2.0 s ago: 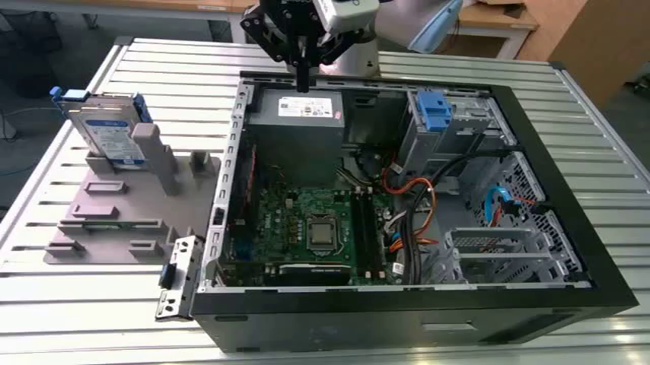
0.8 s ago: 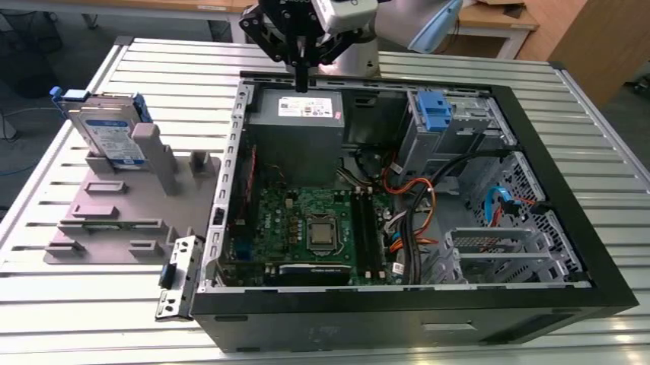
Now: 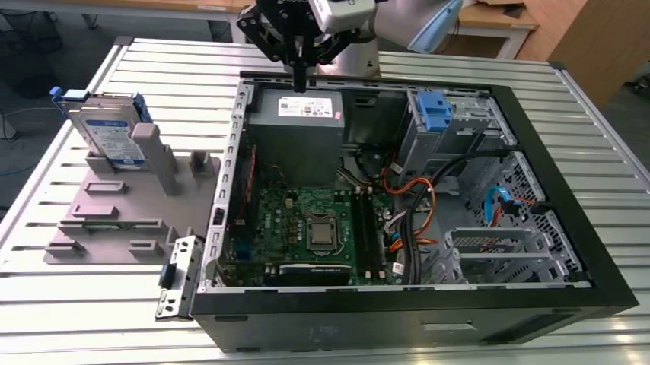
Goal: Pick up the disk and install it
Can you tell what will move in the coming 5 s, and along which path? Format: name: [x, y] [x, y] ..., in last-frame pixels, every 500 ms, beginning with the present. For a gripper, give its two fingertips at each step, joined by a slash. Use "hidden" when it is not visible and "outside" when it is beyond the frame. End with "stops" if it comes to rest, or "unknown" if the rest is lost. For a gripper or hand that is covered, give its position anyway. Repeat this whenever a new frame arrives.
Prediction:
gripper: [301, 91]/[301, 91] [296, 91]/[295, 91] [294, 91]/[293, 91] [292, 91]/[292, 91] [291, 91]/[291, 91] [289, 91]/[289, 90] [287, 91]/[286, 91] [283, 91]/[282, 91] [280, 91]/[280, 91] [277, 91]/[276, 91] [274, 91]/[274, 91]

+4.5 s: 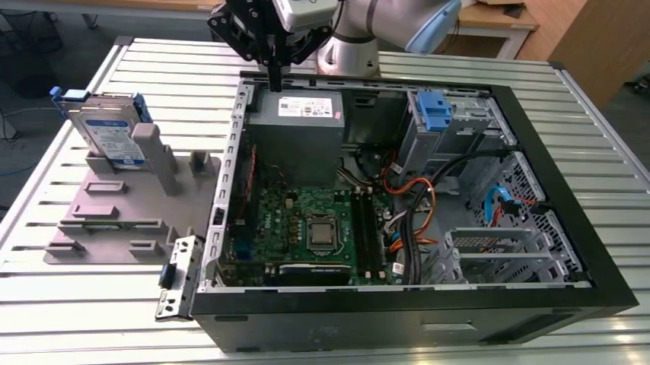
gripper: [277, 91]/[276, 91] [274, 91]/[274, 91] [273, 91]/[273, 91] [272, 91]/[272, 91] [271, 91]/[271, 91] [271, 91]/[270, 91] [270, 91]/[270, 91] [270, 91]/[270, 91] [269, 91]/[269, 91] [264, 90]/[264, 90] [259, 90]/[258, 90]

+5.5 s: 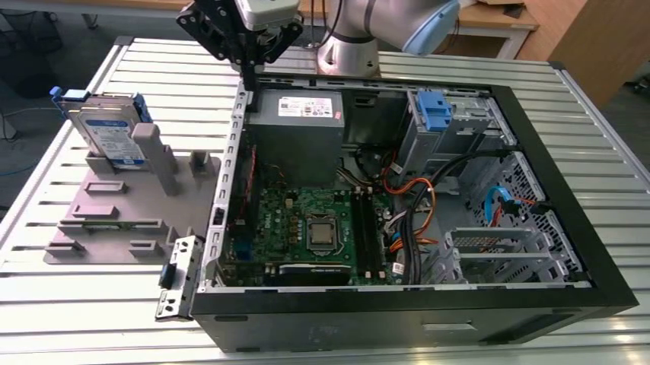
gripper: [253, 90]/[253, 90] [251, 90]/[250, 90] [250, 90]/[249, 90] [247, 90]/[247, 90] [245, 90]/[245, 90] [243, 90]/[242, 90] [241, 90]/[240, 90] [239, 90]/[238, 90] [236, 90]/[236, 90] [233, 90]/[232, 90] [230, 90]/[230, 90]

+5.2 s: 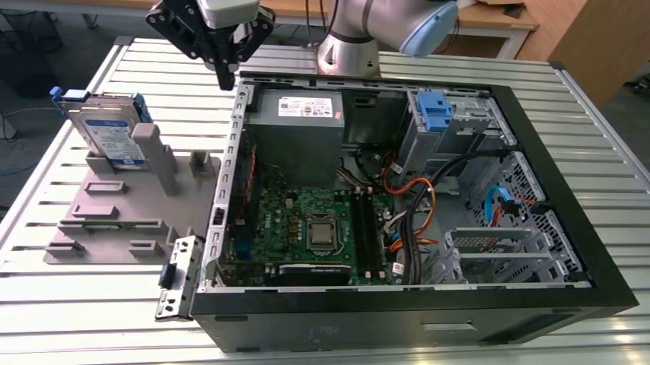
gripper: [229, 90]/[229, 90] [225, 90]/[224, 90] [221, 90]/[220, 90] [218, 90]/[217, 90] [217, 90]/[216, 90] [215, 90]/[214, 90] [213, 90]/[212, 90] [208, 90]/[207, 90] [201, 90]/[201, 90] [193, 90]/[193, 90] [188, 91]/[187, 91]

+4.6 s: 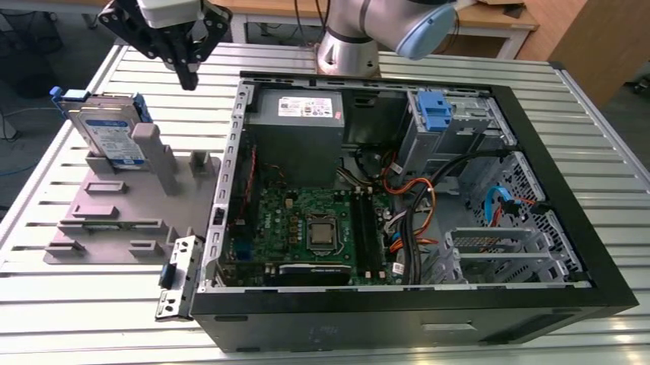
gripper: [192, 90]/[192, 90] [187, 91]/[187, 91] [184, 91]/[183, 91] [178, 91]/[178, 91] [171, 91]/[171, 91] [165, 91]/[165, 91] [160, 91]/[160, 91] [155, 88]/[155, 88] [152, 86]/[152, 86] stops

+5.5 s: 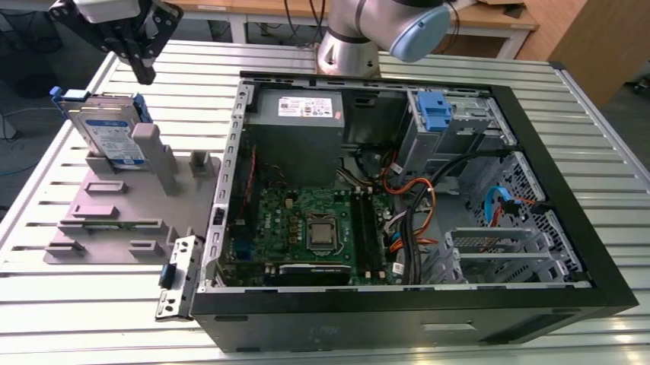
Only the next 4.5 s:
gripper: [149, 86]/[148, 86] [149, 84]/[148, 84] [144, 83]/[143, 83] [136, 83]/[135, 83] [126, 83]/[125, 83] [118, 83]/[118, 83] [111, 83]/[110, 83] stops

